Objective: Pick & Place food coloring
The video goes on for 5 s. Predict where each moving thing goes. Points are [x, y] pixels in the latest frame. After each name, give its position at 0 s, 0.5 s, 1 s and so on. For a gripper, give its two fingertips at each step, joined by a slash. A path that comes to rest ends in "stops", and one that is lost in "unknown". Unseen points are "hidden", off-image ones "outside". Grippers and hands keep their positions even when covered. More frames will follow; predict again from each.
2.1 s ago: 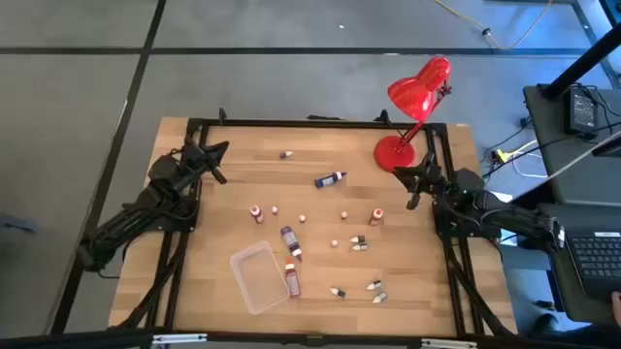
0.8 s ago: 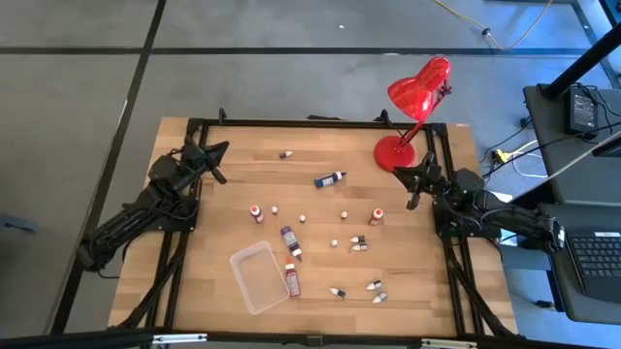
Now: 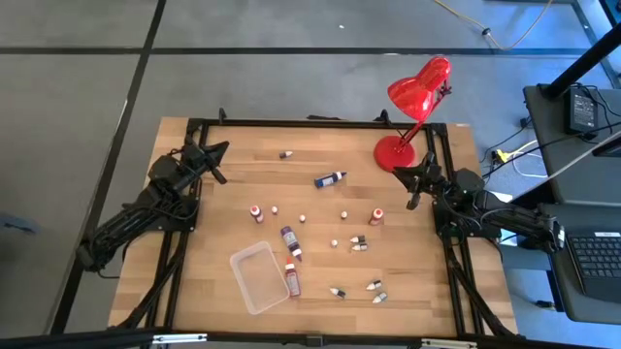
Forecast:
robot's left gripper: [229, 143]/[229, 143] [229, 143]/[229, 143] [229, 143]/[229, 143] [225, 137]/[225, 137] [206, 125]/[206, 126] [253, 127]/[253, 128] [271, 157]/[271, 157] [272, 179]/[272, 179] [272, 178]/[272, 180] [272, 176]/[272, 180] [269, 172]/[272, 182]

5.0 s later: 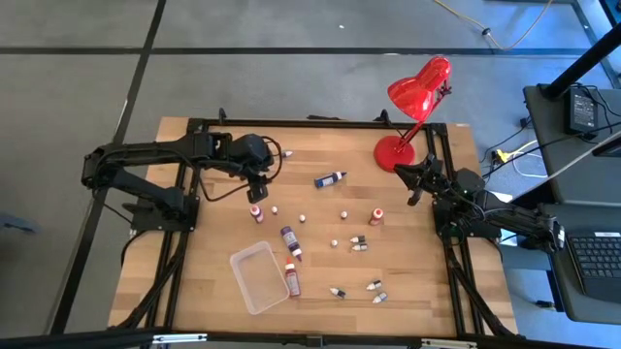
pink food coloring bottle: [256, 213] [256, 213] [256, 213] [256, 213] hidden hidden hidden [265, 230] hidden hidden hidden
robot's left gripper: [269, 172]/[272, 182] [263, 182]/[265, 193] [259, 196]/[261, 207] [259, 198]/[261, 209] [255, 206]/[257, 217] [255, 207]/[256, 216] [256, 205]/[257, 211] [259, 222]/[260, 229] [246, 251]/[249, 258] [236, 256]/[241, 262] [236, 257]/[242, 264]

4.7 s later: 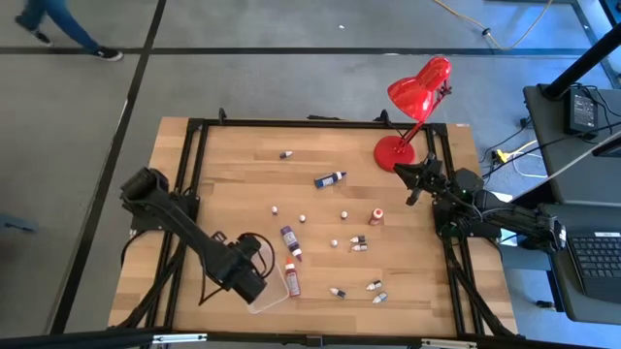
robot's left gripper: [237, 256]/[242, 262] [236, 257]/[242, 264] [233, 255]/[241, 265] [239, 241]/[248, 254] [266, 205]/[270, 220] [274, 190]/[276, 203] [277, 199]/[279, 211] [274, 204]/[276, 216] [275, 208]/[276, 213] [281, 209]/[282, 213] [287, 251]/[288, 255]

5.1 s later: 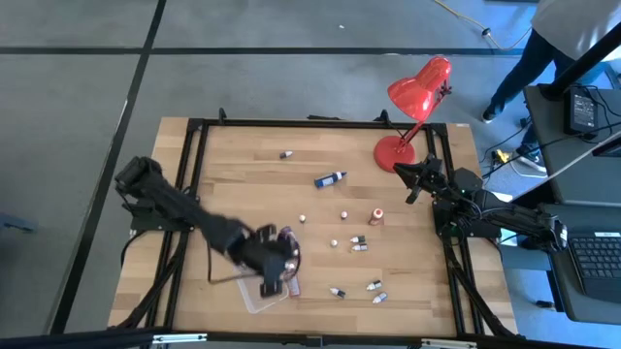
robot's left gripper: [286, 265]/[287, 269] [278, 286]/[280, 290] [279, 281]/[281, 287] [279, 281]/[282, 290] [285, 275]/[289, 285] [304, 241]/[306, 252] [305, 225]/[306, 237] [302, 217]/[303, 229] stops
robot's right gripper: [393, 166]/[394, 164] [393, 166]/[394, 164] [394, 164]/[395, 162] [395, 172]/[396, 168] [405, 163]/[406, 159] [393, 170]/[393, 166] [383, 193]/[383, 189] [375, 199]/[377, 191] [375, 213]/[377, 198] [377, 221]/[378, 205] [377, 219]/[377, 211]

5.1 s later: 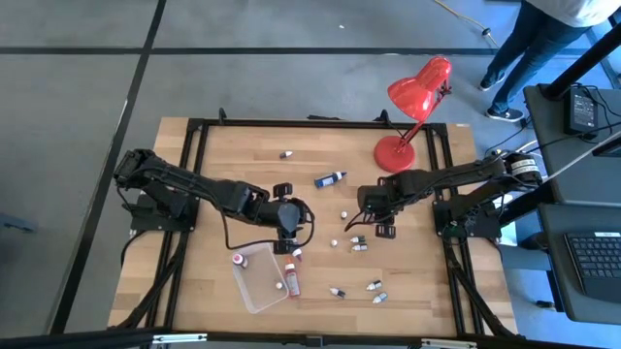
robot's left gripper: [302, 216]/[302, 228] [280, 200]/[282, 211] [261, 203]/[264, 214] [260, 204]/[264, 215] [261, 203]/[264, 213] [262, 190]/[267, 201] [280, 187]/[283, 198] [303, 182]/[306, 193] [303, 182]/[306, 197] [301, 180]/[303, 194] [295, 185]/[298, 196]
robot's right gripper: [377, 219]/[377, 211] [336, 194]/[337, 185] [296, 192]/[295, 185] [298, 200]/[298, 192] [299, 202]/[298, 189] [308, 191]/[308, 174] [336, 194]/[340, 177] [356, 197]/[362, 183] [356, 190]/[363, 176] stops

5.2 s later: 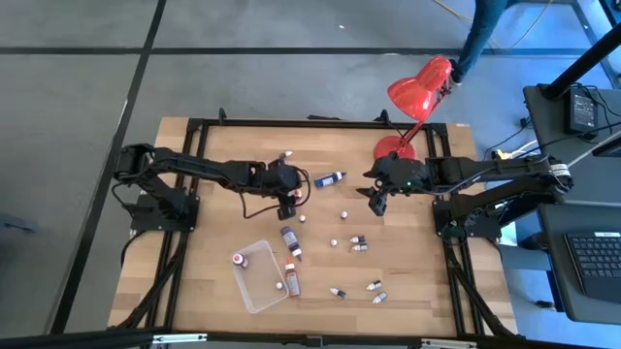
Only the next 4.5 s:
red-capped pink food coloring bottle: [298, 197] [298, 197] [298, 197] [293, 200] [274, 235] [262, 247] hidden hidden hidden hidden
robot's left gripper: [297, 187]/[299, 198] [298, 189]/[300, 200] [299, 191]/[301, 198] [299, 194]/[301, 201] [274, 225]/[278, 232] [257, 238]/[262, 245] [261, 240]/[265, 246] [261, 241]/[266, 247] [259, 242]/[264, 249] [262, 236]/[268, 243]

